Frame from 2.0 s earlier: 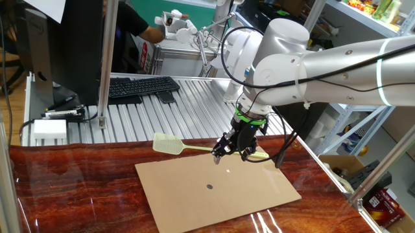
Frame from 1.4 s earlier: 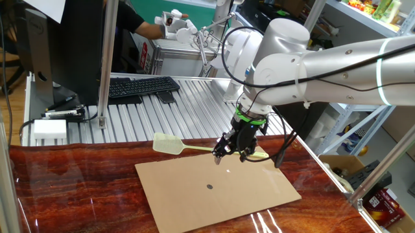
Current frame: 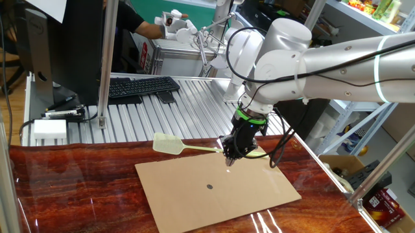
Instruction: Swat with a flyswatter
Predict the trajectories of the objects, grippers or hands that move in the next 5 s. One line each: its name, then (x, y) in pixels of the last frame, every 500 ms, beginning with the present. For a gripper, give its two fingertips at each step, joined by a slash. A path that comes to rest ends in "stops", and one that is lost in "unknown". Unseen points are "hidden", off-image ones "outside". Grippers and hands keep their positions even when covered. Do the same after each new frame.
black robot gripper: (228, 166)/(231, 165) (228, 164)/(231, 163) (228, 161)/(231, 161) (228, 157)/(230, 157) (229, 153)/(232, 153) (230, 159)/(232, 158) stops

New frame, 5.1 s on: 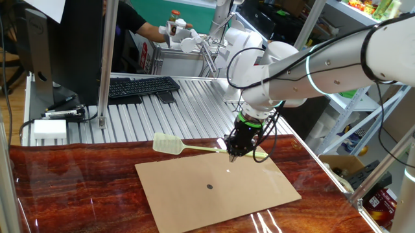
black robot gripper: (230, 162)/(233, 161) (230, 161)/(233, 160) (230, 160)/(232, 159) (229, 156)/(232, 156) (229, 149)/(231, 149) (231, 146)/(233, 147) (233, 147)/(235, 148) (235, 146)/(237, 147) (236, 146)/(238, 146) stops

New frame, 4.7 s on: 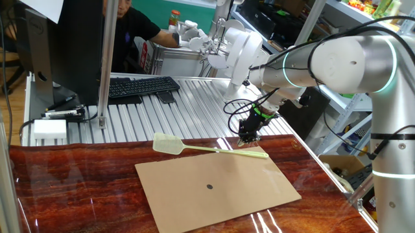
black robot gripper: (238, 146)/(240, 146) (239, 147)/(241, 148) (240, 147)/(242, 149) (239, 147)/(243, 151) (238, 146)/(244, 154) (237, 145)/(246, 154) (237, 144)/(246, 153) (238, 147)/(244, 152) stops

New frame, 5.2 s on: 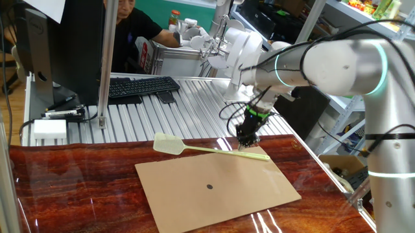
light green flyswatter: (204, 149) (204, 149) (204, 149) (204, 149) (205, 150) (205, 151) (204, 153) (204, 155) (206, 170) stops
brown cardboard sheet with black dot: (213, 187) (213, 187) (213, 187) (213, 187) (213, 187) (213, 187) (216, 189) (220, 192) (224, 195) stops
black robot gripper: (238, 150)/(240, 151) (237, 151)/(239, 153) (237, 152)/(241, 156) (233, 152)/(241, 158) (233, 153)/(241, 160) (234, 154)/(239, 160) (235, 154)/(239, 158) (236, 153)/(239, 157) (237, 151)/(240, 154) stops

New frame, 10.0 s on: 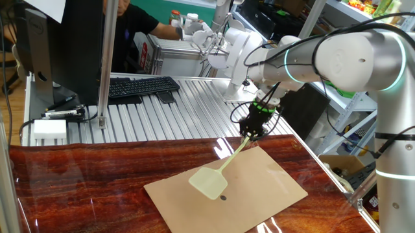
light green flyswatter: (220, 168) (224, 164) (224, 166) (222, 165) (220, 166) (219, 166) (217, 164) (217, 162) (224, 165) (231, 168) (235, 170)
black robot gripper: (246, 137)/(249, 140) (247, 132)/(250, 135) (247, 133)/(250, 135) (246, 133)/(249, 135) (244, 134)/(248, 137) (245, 136)/(248, 138) (246, 135)/(249, 137) (246, 134)/(250, 137) (251, 135)/(254, 137) (255, 135)/(259, 138) (259, 135)/(263, 137)

